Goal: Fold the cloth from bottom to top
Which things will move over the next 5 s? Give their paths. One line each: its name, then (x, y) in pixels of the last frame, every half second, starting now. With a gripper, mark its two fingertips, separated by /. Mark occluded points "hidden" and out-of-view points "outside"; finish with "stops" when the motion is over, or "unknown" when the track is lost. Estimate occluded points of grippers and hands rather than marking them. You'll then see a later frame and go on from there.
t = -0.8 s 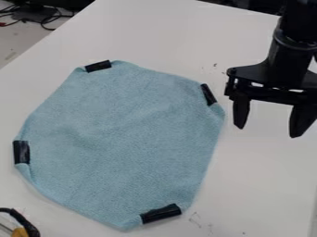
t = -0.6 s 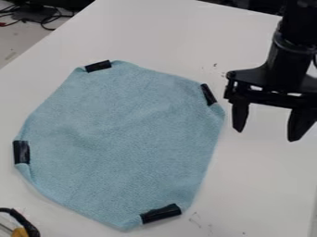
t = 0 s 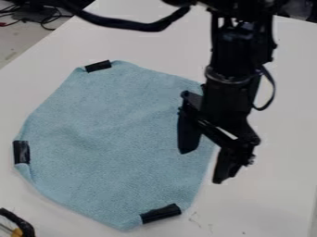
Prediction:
light blue cloth: (120, 142) (120, 142) (121, 142) (121, 142) (121, 142) (124, 142) (125, 133) (125, 122) (126, 110) (133, 96) (133, 94)
black robot gripper: (186, 152)/(219, 183) (138, 173)/(147, 202) (130, 188)/(132, 213) (123, 203)/(117, 225) (115, 219)/(101, 235) (123, 223)/(112, 235) (127, 182)/(120, 193) (131, 130)/(127, 138) (134, 78)/(135, 83) (146, 52)/(146, 56) (146, 56)/(147, 60)

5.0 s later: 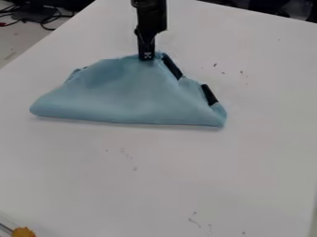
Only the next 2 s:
black robot gripper: (146, 56)/(147, 60) (148, 58)/(149, 65) (156, 50)/(160, 61) (164, 50)/(172, 65) (173, 56)/(185, 76)

